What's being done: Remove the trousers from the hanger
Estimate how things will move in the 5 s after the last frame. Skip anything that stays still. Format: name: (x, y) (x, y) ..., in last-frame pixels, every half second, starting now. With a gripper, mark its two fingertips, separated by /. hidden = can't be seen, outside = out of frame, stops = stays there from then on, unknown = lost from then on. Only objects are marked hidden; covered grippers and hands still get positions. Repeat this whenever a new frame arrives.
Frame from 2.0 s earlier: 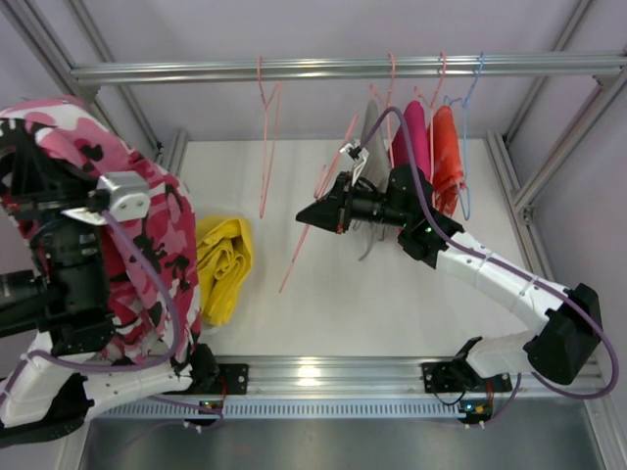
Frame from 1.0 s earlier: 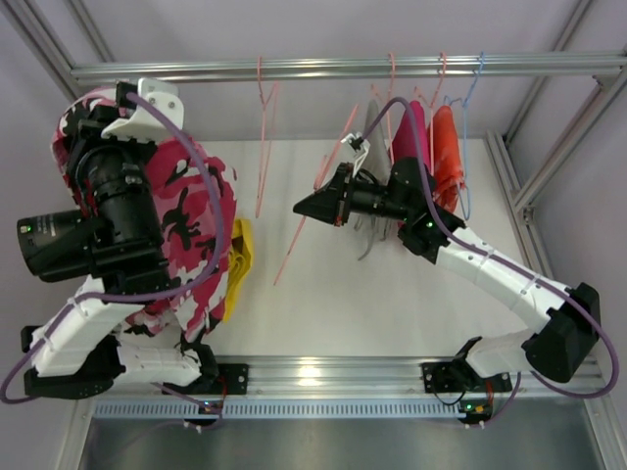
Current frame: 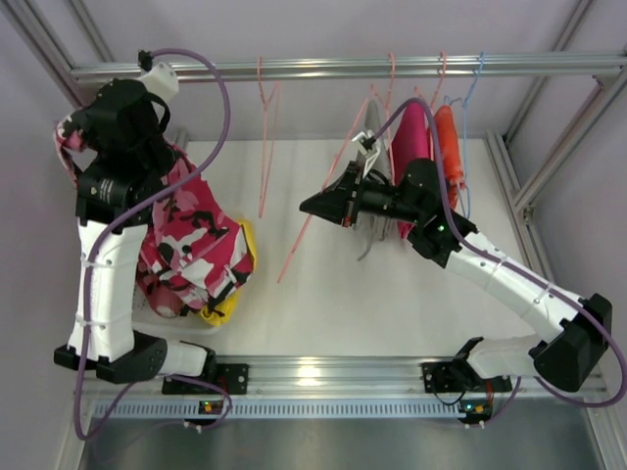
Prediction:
pink camouflage trousers: (171, 225) (196, 254) (206, 259) stops
pink wire hanger: (325, 186) (334, 187) (342, 186) (339, 188) (327, 189) (312, 183) (310, 165) (312, 155) (311, 134) (303, 119) (309, 127)
robot's left gripper: (78, 116)/(81, 118) (167, 197)/(169, 197) (183, 261)/(187, 262) (168, 221)/(206, 235) (185, 200)/(217, 219) (203, 183)/(228, 215) (279, 201)/(292, 228) (294, 203)/(294, 203) (309, 165)/(310, 165) (309, 143)/(309, 142) (299, 148)/(321, 147)
robot's right gripper: (301, 205)/(301, 205) (310, 208)/(310, 208) (316, 206)/(316, 206) (316, 213)/(316, 212) (307, 213)/(307, 213) (285, 195)/(286, 194) (279, 184)/(279, 183) (284, 176)/(295, 170) (343, 166)/(365, 146) (359, 173)/(387, 151) (360, 174)/(390, 154)

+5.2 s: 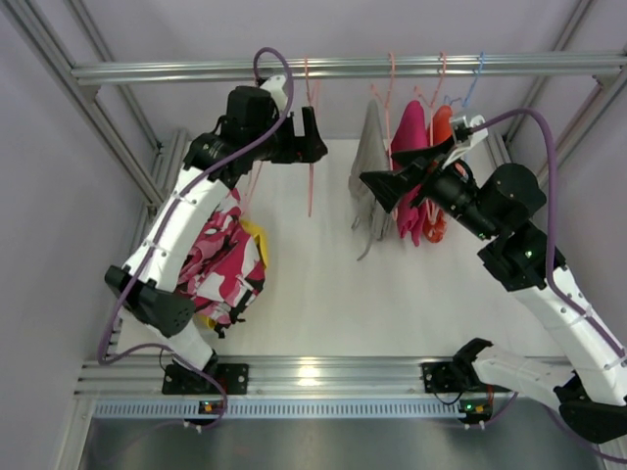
grey drawstring trousers: (371, 173) (371, 173) (370, 172) (368, 174) (370, 172) (358, 176) (344, 185) (348, 186) (356, 180) (364, 171) (369, 168)
pink wire hanger: (387, 135) (387, 135) (386, 135) (384, 135) (381, 134) (380, 136) (381, 141) (383, 142) (388, 134) (391, 126) (400, 127)
robot's left gripper: (291, 150)/(325, 150) (233, 114)/(273, 139) (234, 137)/(273, 162) (232, 140)/(271, 165) (230, 140)/(270, 164) (232, 147)/(271, 170) (287, 160)/(315, 191) (321, 168)/(347, 204) (316, 165)/(345, 198) (309, 163)/(341, 194) (334, 176)/(361, 211)
robot's right gripper: (363, 172)/(393, 153) (380, 147)/(393, 142) (372, 147)/(383, 146) (381, 138)/(395, 136) (365, 143)/(369, 144) (367, 139)/(368, 139) (382, 141)/(382, 141) (385, 142)/(386, 142) (397, 135)/(398, 135) (388, 122)/(389, 122) (407, 129)/(408, 129)

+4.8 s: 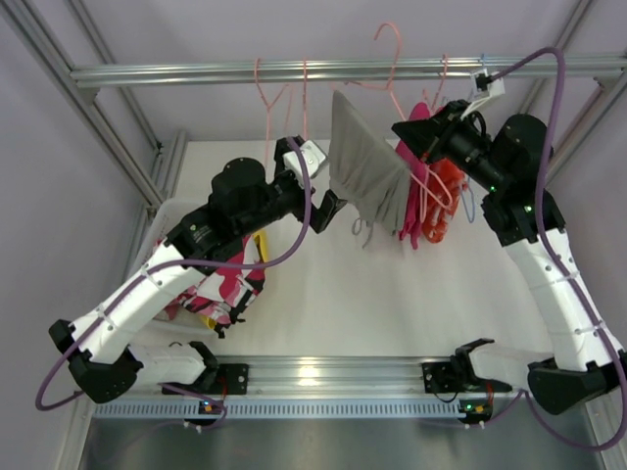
grey drawstring trousers: (366, 166) (373, 169) (382, 168) (376, 169) (379, 171) (380, 171) (378, 171) (373, 162) (352, 142) (226, 144) (52, 184)
pink wire hanger: (393, 123) (411, 131) (414, 132) (412, 134) (412, 134) (410, 135) (407, 135) (401, 143) (395, 152) (388, 156) (384, 156)
robot's left gripper: (317, 168)/(346, 201) (371, 189)/(396, 227) (380, 173)/(414, 205) (388, 168)/(423, 196) (376, 164)/(411, 193) (384, 166)/(407, 186) (398, 172)/(398, 172) (385, 137)/(385, 137) (346, 67)/(346, 67) (211, 7)/(211, 7) outside
robot's right gripper: (394, 124)/(395, 124) (410, 134)/(411, 134) (412, 134)/(412, 134) (410, 136)/(411, 136) (411, 137)/(412, 137) (407, 139)/(407, 139) (404, 139)/(405, 139) (399, 146)/(400, 146) (393, 157)/(394, 157) stops

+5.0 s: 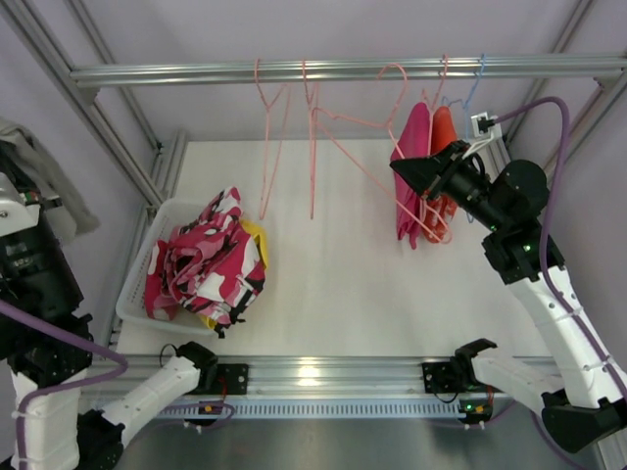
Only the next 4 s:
pink wire hanger: (312, 131) (301, 131) (314, 131) (301, 131) (299, 131) (309, 131) (302, 131) (306, 131) (311, 131)
grey drawstring trousers: (41, 186) (150, 247) (162, 253) (160, 251) (160, 259) stops
pink wire hanger: (384, 156) (380, 157) (379, 157) (377, 158) (366, 151) (378, 140) (369, 138) (360, 135) (353, 133)
robot's left gripper: outside (96, 210)/(96, 210) (133, 224)/(133, 224) (177, 235)/(207, 242) (146, 162)/(197, 170) (161, 161)/(210, 168) (160, 158)/(209, 164) (186, 162)/(230, 170) (206, 159)/(247, 166)
robot's right gripper: (393, 161)/(393, 161) (387, 162)/(388, 162) (386, 163)/(386, 163) (383, 165)/(384, 165) (364, 162)/(364, 162) (383, 142)/(384, 142) (367, 139)/(368, 139) (343, 149)/(379, 148) (434, 150)/(481, 136)

